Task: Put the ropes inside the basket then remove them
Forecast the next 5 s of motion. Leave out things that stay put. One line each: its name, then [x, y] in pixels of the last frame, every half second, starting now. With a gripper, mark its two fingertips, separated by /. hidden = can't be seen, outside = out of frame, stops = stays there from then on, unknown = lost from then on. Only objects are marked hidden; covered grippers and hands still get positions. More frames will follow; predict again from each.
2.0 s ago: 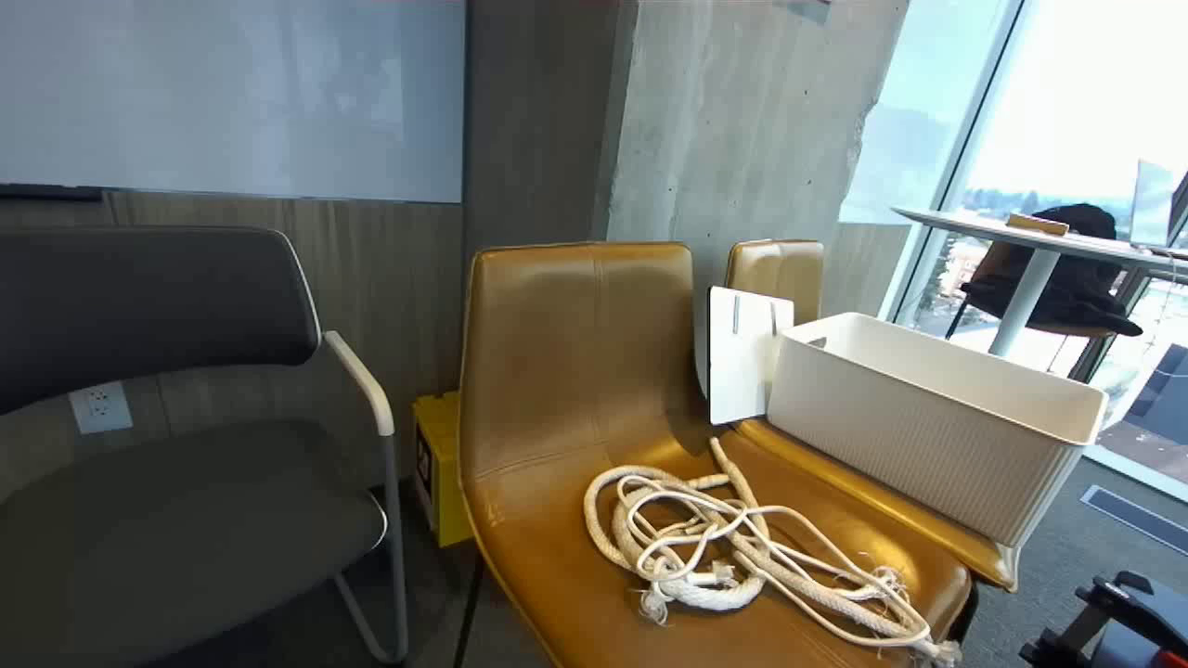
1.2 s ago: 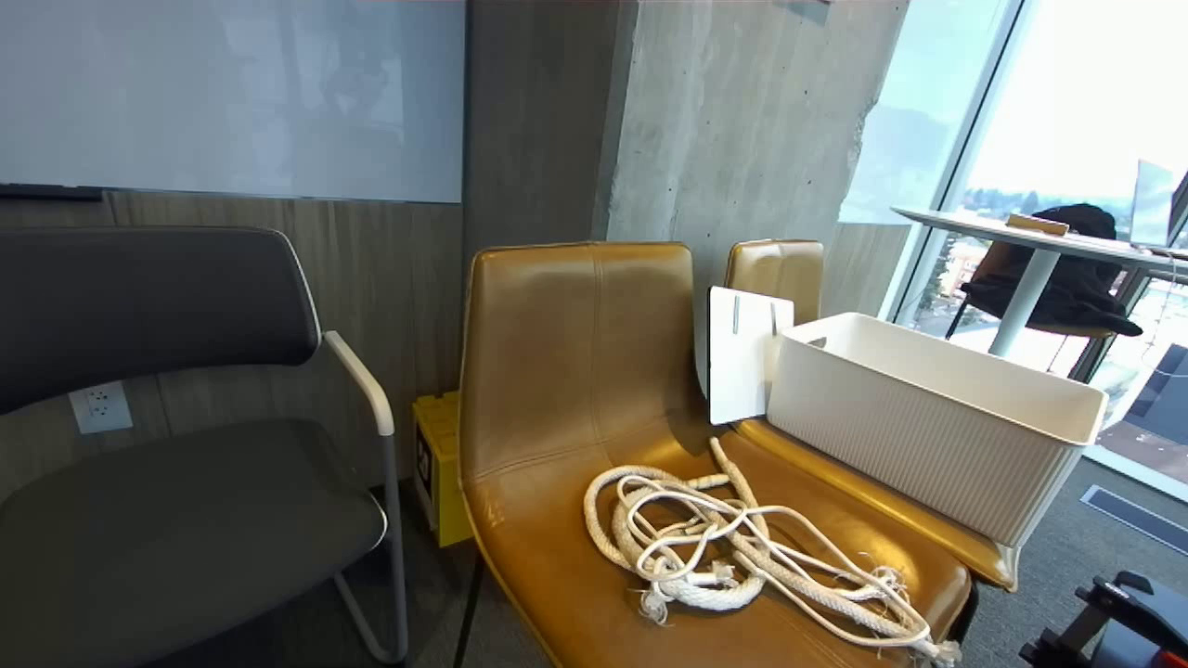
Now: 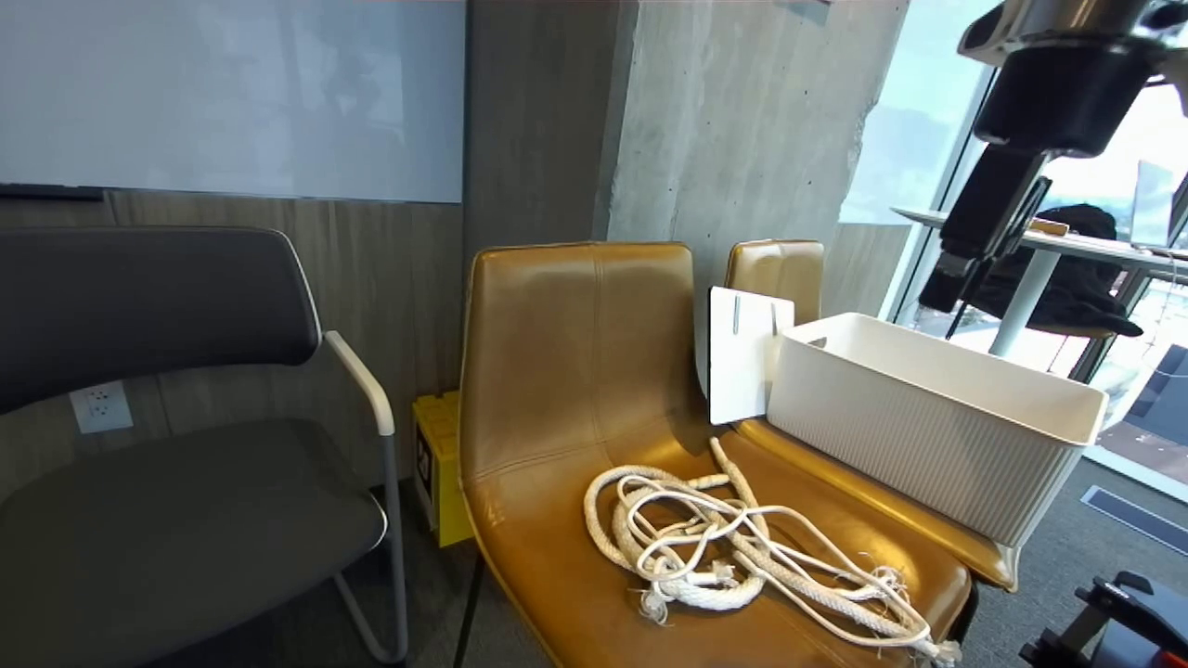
bundle of white ropes: [742, 553] [742, 553] [742, 553] [742, 553] [742, 554] [740, 552] [733, 497] [795, 389] [883, 267] [970, 145] [1044, 114]
gripper: [956, 298]/[934, 308] [816, 323]/[781, 353] [760, 405]/[727, 453] [738, 488]/[708, 541] [739, 514]/[717, 550] [733, 519]/[730, 525] [754, 432]/[754, 432] [815, 259]/[815, 259] [920, 84]/[920, 84] outside outside

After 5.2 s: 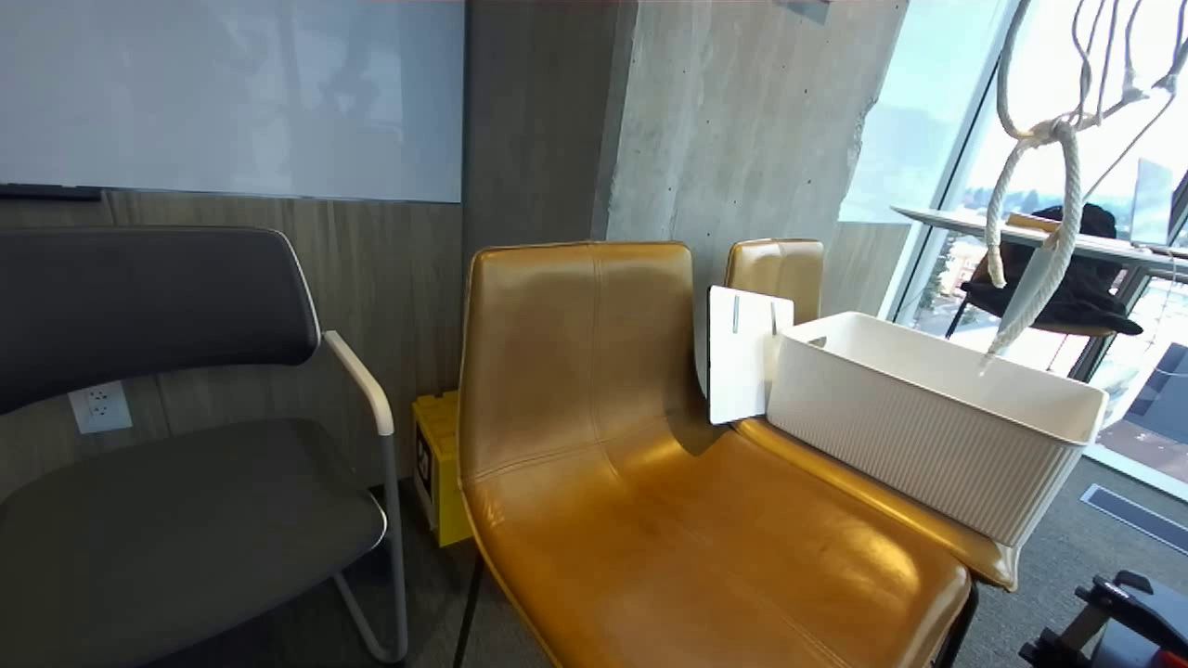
bundle of white ropes: [1073, 111] [1039, 140] [1032, 158] [1015, 195] [997, 248] [978, 307] [967, 343] [962, 358] hidden hidden hidden
gripper: outside [1104, 6]/[1104, 6] [1087, 6]/[1087, 6] [1061, 75]/[1061, 75] [1037, 129]/[1037, 129] [1011, 218]/[1011, 218] [986, 261]/[986, 261] [987, 257]/[979, 260] [1000, 262]/[982, 269] [975, 326]/[959, 338] [956, 395]/[942, 411]

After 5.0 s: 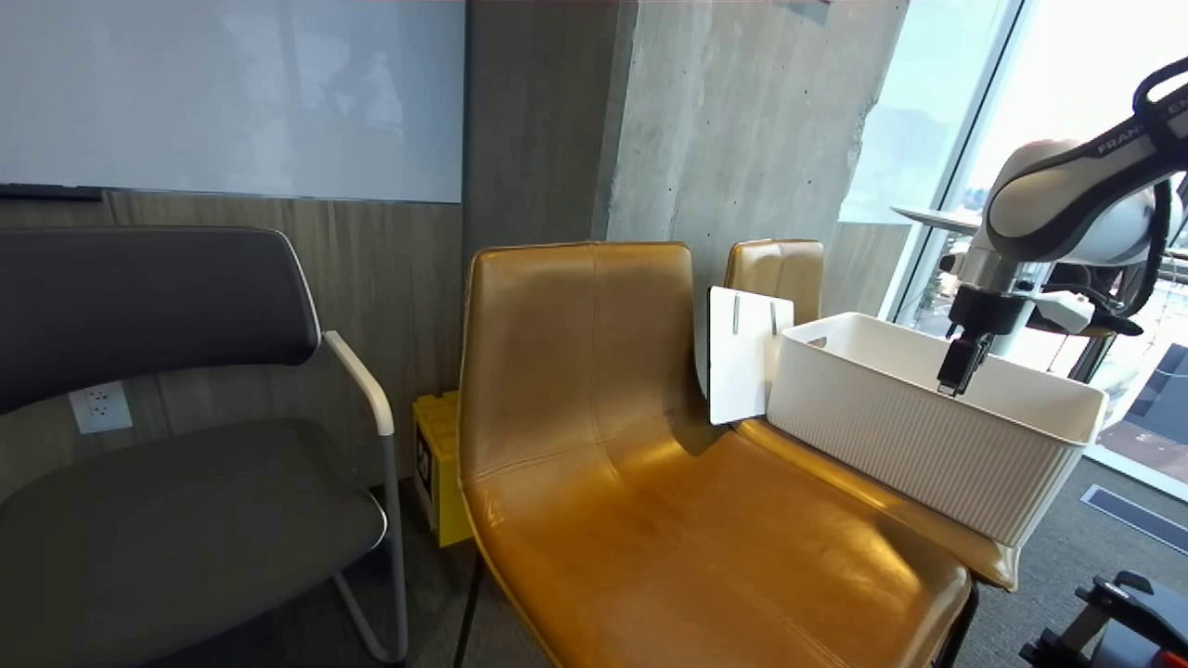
bundle of white ropes: hidden hidden hidden hidden hidden [947, 367] [919, 271] [895, 186] [811, 256] [816, 238] [798, 333]
gripper: [956, 395]/[942, 411] [942, 437]/[935, 462] [932, 449]/[931, 480] [933, 471]/[932, 489] [936, 452]/[936, 452] [957, 337]/[957, 337] [949, 208]/[949, 208] [953, 27]/[953, 27] outside [869, 4]/[869, 4] [878, 97]/[879, 97]

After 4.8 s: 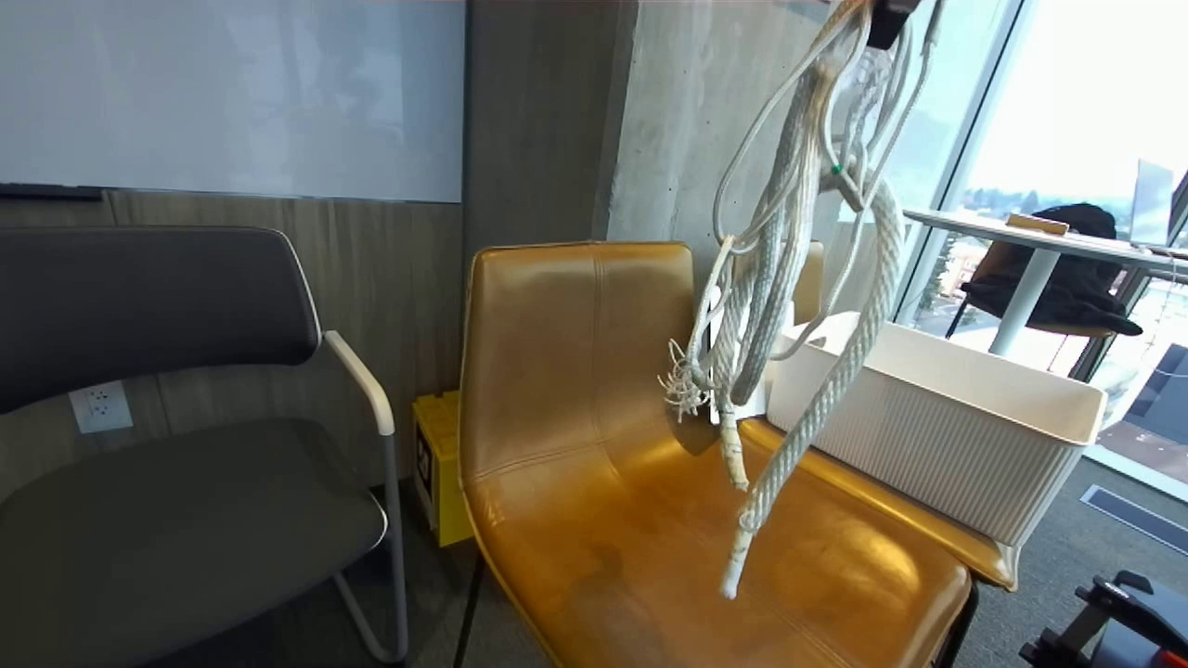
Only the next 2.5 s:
bundle of white ropes: [798, 278] [798, 414] [769, 508] stops
gripper: [869, 65]/[869, 65] [873, 107]/[888, 105] [861, 113]/[915, 107] [872, 116]/[930, 106] stops

